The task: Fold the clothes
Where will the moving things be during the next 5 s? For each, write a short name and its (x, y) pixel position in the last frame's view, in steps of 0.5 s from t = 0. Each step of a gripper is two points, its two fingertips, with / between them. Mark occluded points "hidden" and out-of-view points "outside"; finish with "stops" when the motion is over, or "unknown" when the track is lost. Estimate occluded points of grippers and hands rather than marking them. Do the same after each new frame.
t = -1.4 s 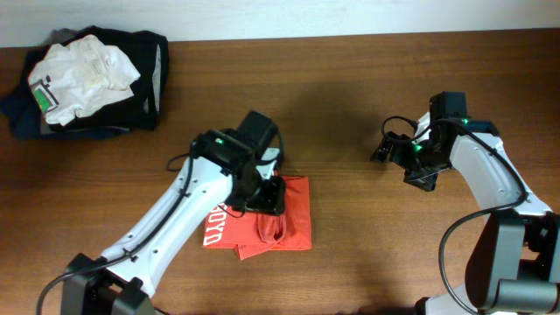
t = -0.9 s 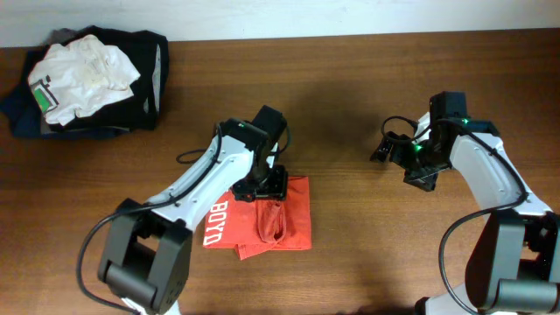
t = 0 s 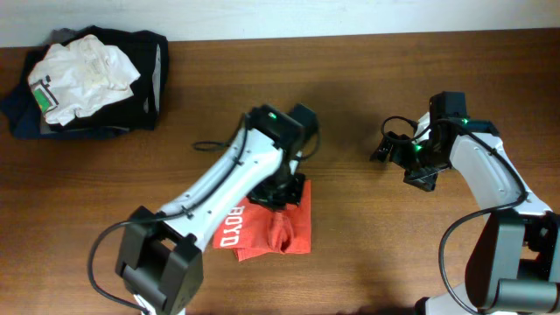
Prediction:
red T-shirt with white lettering: (264, 217) (268, 221) (268, 221) (271, 222) (263, 204) (247, 174) (221, 131) (123, 70) (81, 73) (73, 78) (71, 80)
robot's left gripper: (278, 212)/(278, 212) (288, 202)/(299, 204) (314, 206)/(314, 206) (290, 206)/(291, 206) (225, 182)/(269, 182) (233, 218)/(257, 217) (198, 130)/(199, 130) (90, 63)/(91, 62) (17, 103)/(55, 77) (66, 83)/(66, 83) (82, 52)/(83, 52)

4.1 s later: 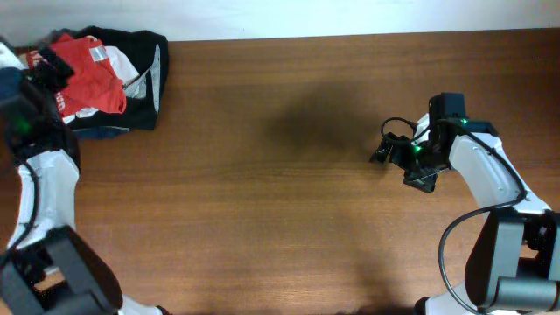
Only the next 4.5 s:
robot's left gripper: (3, 74)/(46, 48) (68, 81)/(68, 81) (94, 65)/(103, 63) (100, 107)/(143, 91) (162, 270)/(215, 288) (151, 198)/(191, 197) (160, 197)/(206, 206) stops
robot's right gripper: (372, 160)/(404, 180) (372, 160)/(403, 181) (372, 160)/(403, 181) (372, 161)/(403, 181) (372, 161)/(403, 181) (372, 161)/(403, 181) (372, 161)/(403, 181) (400, 175)/(442, 172) (377, 200)/(420, 187) (387, 193)/(433, 187)

